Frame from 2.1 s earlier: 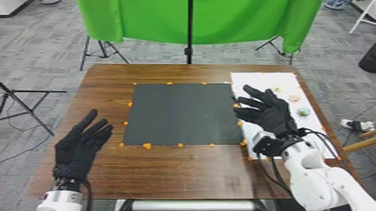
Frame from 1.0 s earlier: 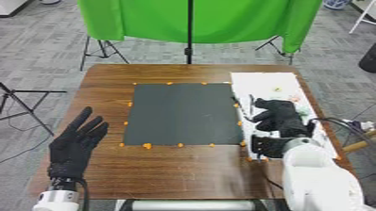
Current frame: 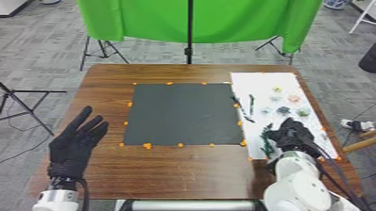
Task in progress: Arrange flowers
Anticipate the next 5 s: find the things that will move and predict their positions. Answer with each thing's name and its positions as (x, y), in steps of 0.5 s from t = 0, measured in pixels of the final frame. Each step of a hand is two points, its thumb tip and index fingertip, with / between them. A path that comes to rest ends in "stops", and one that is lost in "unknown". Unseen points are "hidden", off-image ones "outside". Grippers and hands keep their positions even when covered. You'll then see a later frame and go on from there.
green leafy sprig: (267, 141) (249, 134) (230, 127) (211, 120) hidden hidden (155, 130) stops
left: (70, 127)/(90, 107) (64, 128)/(85, 107) (59, 128)/(80, 108) (53, 128)/(75, 108) (60, 115)/(83, 96) (66, 107)/(89, 88) (71, 102)/(94, 83) (59, 118)/(82, 98) (53, 128)/(76, 109) stops
right: (265, 135)/(273, 134) (245, 129)/(251, 126) (225, 123)/(230, 119) (206, 118)/(209, 111) (164, 123)/(166, 116) (147, 125)/(150, 118) (145, 125)/(153, 116) (163, 104)/(180, 92) (254, 94)/(274, 87) (298, 120)/(315, 113) (308, 139)/(320, 133)

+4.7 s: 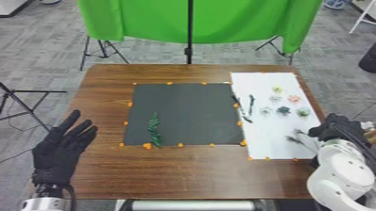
branching sprig with olive buds: (307, 142) (308, 142) (309, 140) (238, 116) (200, 122) (179, 127) (178, 129) stops
left: (54, 130)/(78, 111) (55, 129)/(78, 111) (55, 129)/(78, 110) (51, 130)/(75, 111) (55, 127)/(78, 107) (58, 123)/(82, 104) (63, 120)/(86, 101) (61, 124)/(83, 105) stops
right: (309, 134)/(325, 126) (308, 142)/(318, 138) (309, 139)/(316, 136) (239, 115)/(244, 110) (199, 119)/(204, 114) (177, 122)/(181, 118) (174, 125)/(178, 120) (175, 110)/(187, 99) (233, 97)/(246, 89) (243, 98)/(253, 93) (237, 102)/(244, 98)

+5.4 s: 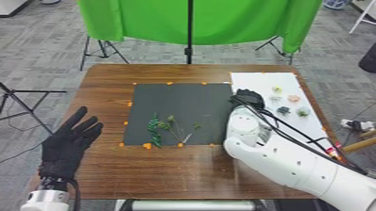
dark green forked stem: (242, 110) (241, 109) (227, 117) (211, 125) stops
right: (232, 105)/(237, 102) (236, 109)/(241, 105) (223, 116)/(228, 112) (205, 123)/(211, 118) (203, 123)/(210, 117) (226, 117)/(233, 110) (248, 112)/(255, 102) (264, 109)/(272, 97) (259, 116)/(264, 103) (258, 115)/(261, 108) (261, 113)/(263, 107)

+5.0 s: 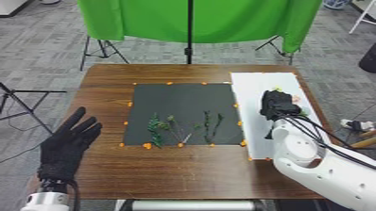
left: (61, 127)/(83, 108) (57, 127)/(80, 108) (55, 118)/(78, 98) (59, 105)/(82, 86) (59, 107)/(82, 88) (56, 121)/(79, 103) (56, 128)/(79, 109) stops
right: (261, 113)/(263, 107) (210, 103)/(211, 97) (140, 121)/(136, 114) (131, 137)/(124, 128) (143, 126)/(136, 116) (172, 96)/(174, 87) (235, 88)/(241, 80) (276, 104)/(280, 98) (280, 114)/(283, 108) (253, 105)/(256, 100) (214, 96)/(216, 91)

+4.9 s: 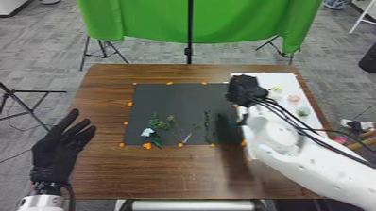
pale mint flower: (303, 112) (303, 112) (303, 112) (303, 112) (303, 112) (303, 112) hidden hidden hidden hidden (204, 97)
left: (55, 129)/(77, 110) (58, 121)/(81, 102) (65, 108)/(88, 89) (63, 116)/(86, 98) (61, 125)/(83, 106) (59, 132)/(81, 113) stops
right: (226, 97)/(229, 92) (163, 91)/(162, 85) (152, 108)/(150, 102) (167, 97)/(168, 89) (182, 87)/(186, 77) (200, 81)/(207, 69) (234, 92)/(240, 83) (268, 103)/(274, 96) (286, 110)/(292, 105) (240, 106)/(244, 98) (195, 104)/(197, 96)

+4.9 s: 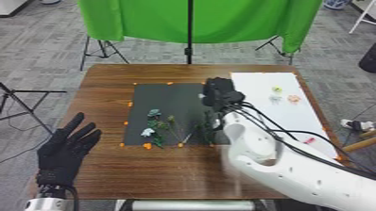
pale mint flower: (204, 97) hidden hidden hidden hidden hidden (166, 120) stops
small bluish-white flower: (276, 98) (276, 98) (276, 98) (276, 98) (276, 98) (276, 98) (275, 98) (260, 95) (208, 104) (193, 114) (188, 123)
right: (203, 102)/(205, 93) (164, 114)/(163, 106) (164, 123)/(162, 116) (163, 123)/(160, 114) (205, 113)/(205, 106) (246, 104)/(250, 98) (271, 99)/(276, 94) (258, 98)/(261, 92) (209, 108)/(210, 100) (193, 114)/(193, 104) (186, 120)/(188, 107)

